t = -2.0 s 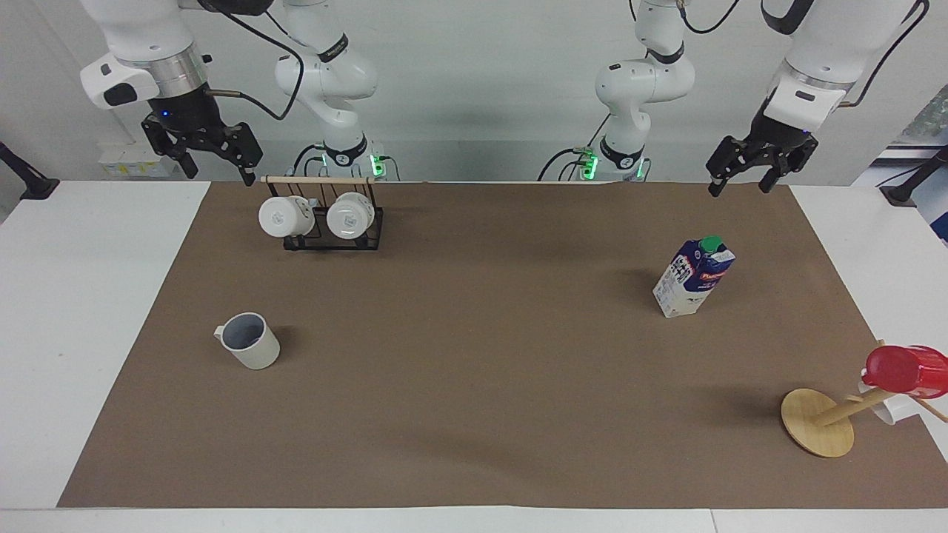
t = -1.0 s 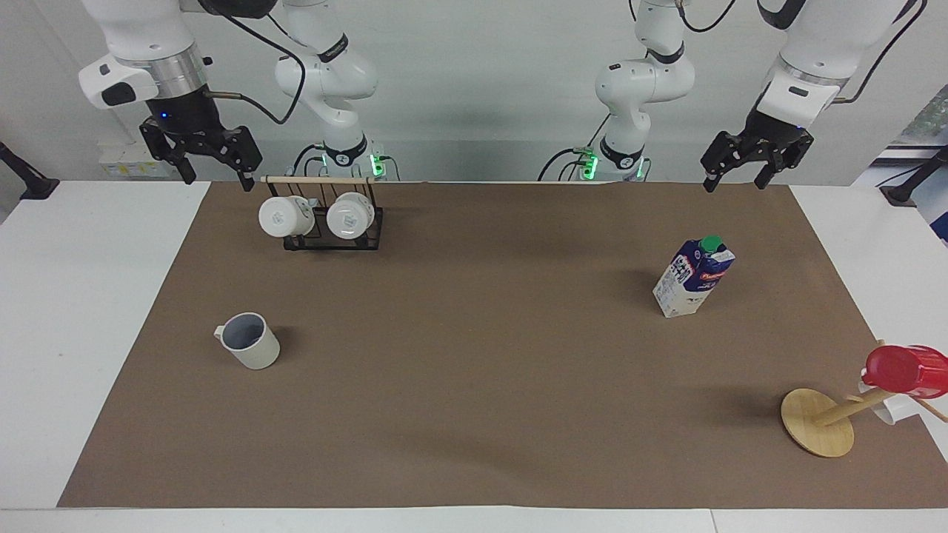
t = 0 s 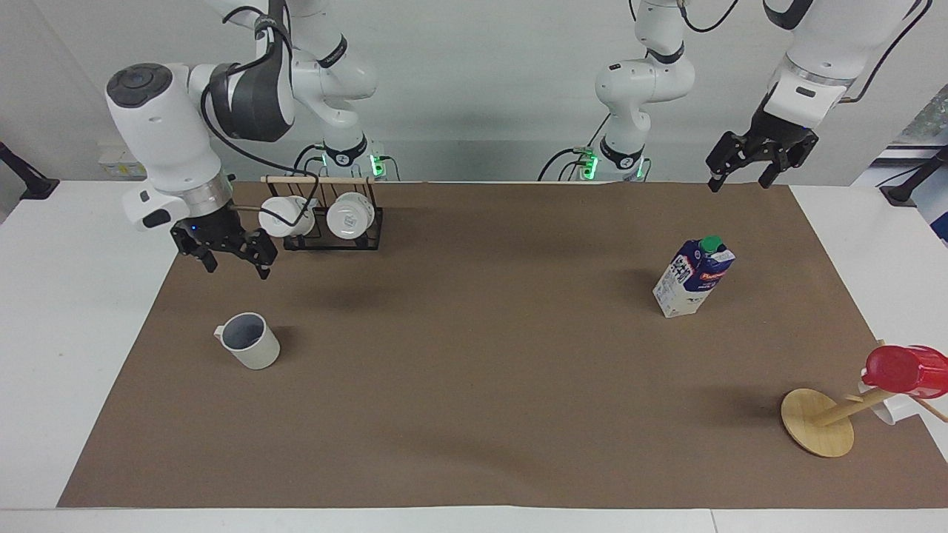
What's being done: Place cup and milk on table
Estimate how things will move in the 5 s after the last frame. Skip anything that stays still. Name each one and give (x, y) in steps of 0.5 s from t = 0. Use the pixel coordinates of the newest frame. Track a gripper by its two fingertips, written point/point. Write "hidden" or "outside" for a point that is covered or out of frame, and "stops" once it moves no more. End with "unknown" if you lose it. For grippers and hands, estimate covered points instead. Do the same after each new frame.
white mug with dark interior: (249, 341) (249, 341) (249, 341) (249, 341) (270, 340) (309, 339) (405, 317) (464, 303) (482, 297) stops
robot's left gripper: (716, 188)/(763, 184) (716, 188)/(762, 184) (716, 188)/(762, 184) (716, 188)/(762, 184) (716, 188)/(762, 184) (713, 187)/(760, 183) (711, 186)/(758, 182) (701, 184)/(747, 181) (684, 203)/(728, 201) (695, 224)/(740, 225) (689, 247)/(732, 249)
robot's right gripper: (214, 269)/(263, 275) (234, 311)/(279, 316) (239, 319)/(283, 324) (244, 340)/(279, 343) (265, 345)/(267, 345) (322, 337)/(325, 337) (426, 313)/(428, 314) (485, 303)/(488, 304) (496, 300)/(504, 302) (461, 291)/(503, 302) (327, 252)/(373, 265)

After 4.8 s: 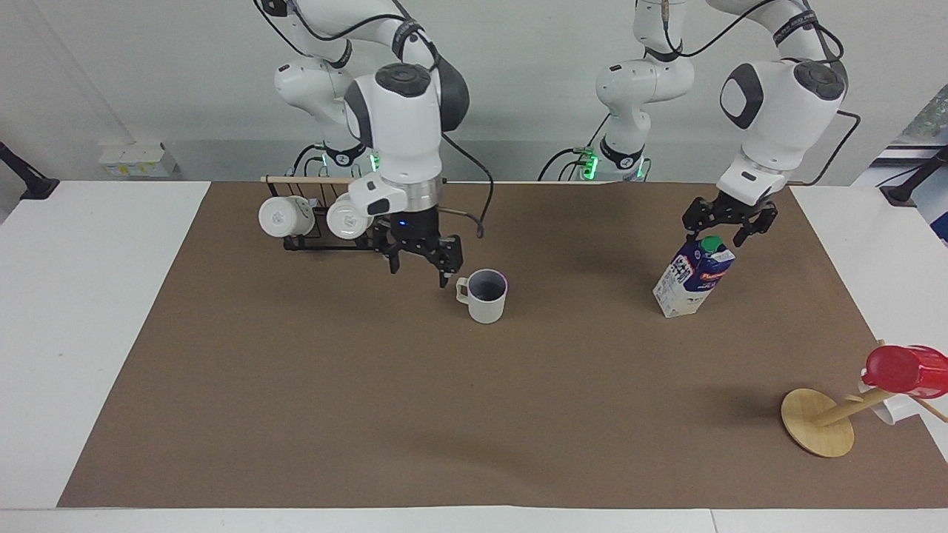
blue and white milk carton: (692, 277) (695, 278) (695, 280) (695, 280) (695, 280) (695, 280) (677, 285) (618, 288) (572, 276) (558, 274) (552, 272)
robot's left gripper: (692, 241)/(735, 243) (690, 249)/(731, 251) (690, 250)/(732, 252) (690, 251)/(733, 252) (694, 252)/(736, 253) (699, 257)/(724, 256) (696, 262)/(716, 260) (619, 264)/(640, 262) (570, 250)/(590, 249) (560, 251)/(581, 249) (549, 251)/(583, 248)
robot's right gripper: (396, 272)/(441, 284) (245, 219)/(293, 232) (206, 179)/(259, 189) (210, 178)/(264, 186) stops

